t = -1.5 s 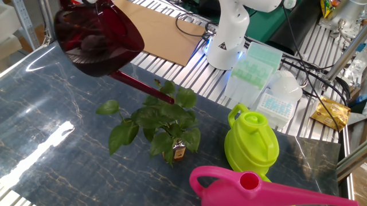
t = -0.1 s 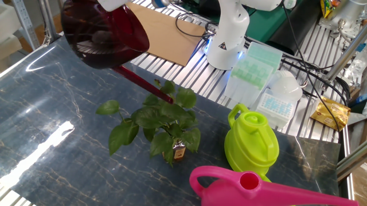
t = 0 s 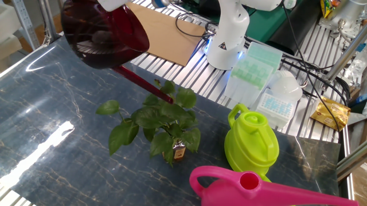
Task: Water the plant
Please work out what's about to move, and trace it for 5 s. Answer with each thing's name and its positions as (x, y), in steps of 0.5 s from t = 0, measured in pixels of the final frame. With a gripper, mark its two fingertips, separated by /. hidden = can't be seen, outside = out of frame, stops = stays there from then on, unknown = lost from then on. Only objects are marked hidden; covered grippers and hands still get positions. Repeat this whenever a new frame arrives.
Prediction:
dark red watering can: (106, 33) (106, 37) (106, 42) (106, 42) (107, 39) (107, 36) (113, 40) (115, 41) (106, 39) (95, 40) (87, 43)
white robot gripper: (93, 1)/(91, 4) (93, 7)/(91, 10) (93, 12)/(91, 17) (94, 14)/(92, 18) (95, 11)/(93, 15) (96, 7)/(93, 12) (98, 10)/(96, 14) (96, 11)/(96, 16) (86, 10)/(87, 15) (76, 12)/(79, 17) (68, 16)/(72, 21)

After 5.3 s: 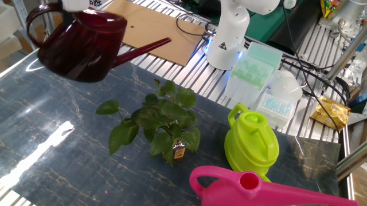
dark red watering can: (84, 45) (84, 58) (85, 69) (88, 78) (92, 90) (95, 99) (96, 102) (97, 104) (97, 106) (88, 111) (78, 116)
white robot gripper: (65, 18)/(69, 23) (67, 34)/(72, 40) (69, 49)/(75, 54) (73, 59)/(78, 65) (77, 73)/(82, 79) (80, 84)/(86, 90) (81, 86)/(87, 93) (82, 88)/(88, 95) (83, 90)/(89, 97) (80, 87)/(91, 99) (76, 83)/(94, 101)

